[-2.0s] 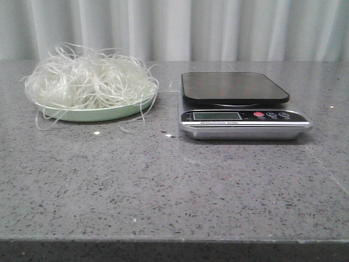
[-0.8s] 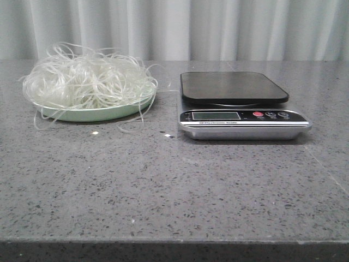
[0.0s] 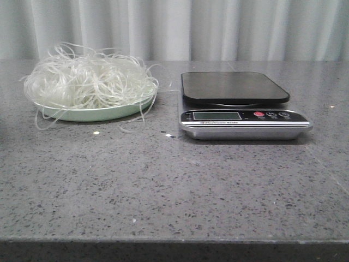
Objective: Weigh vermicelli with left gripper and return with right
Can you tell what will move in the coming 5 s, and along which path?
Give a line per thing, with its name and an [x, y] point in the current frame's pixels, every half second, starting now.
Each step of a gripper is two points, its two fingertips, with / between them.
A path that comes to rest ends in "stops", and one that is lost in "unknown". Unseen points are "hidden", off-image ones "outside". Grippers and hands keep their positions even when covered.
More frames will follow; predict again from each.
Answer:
white vermicelli bundle: [91, 82] [91, 82] [92, 84] [93, 84] [92, 81] [111, 3] hidden [222, 46] [220, 54] [217, 61] [213, 62]
left gripper: outside outside outside [56, 74]/[91, 81] [68, 65]/[84, 67] outside outside outside outside [184, 31]/[233, 28] outside

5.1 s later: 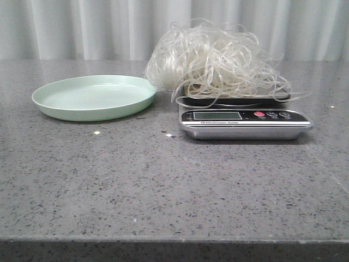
right gripper: outside outside outside outside outside [195, 22]/[232, 20] [202, 61]/[237, 51] [212, 74]/[236, 62] [219, 72]/[232, 63] outside outside

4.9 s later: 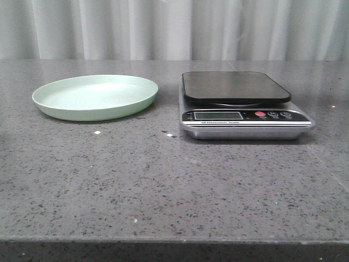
white vermicelli bundle: hidden [93, 34] [98, 64] [101, 77] stops
right gripper: outside [94, 8]/[107, 3] [100, 48]/[114, 40] [98, 63]/[124, 51] [111, 30]/[138, 27] outside outside outside outside outside outside

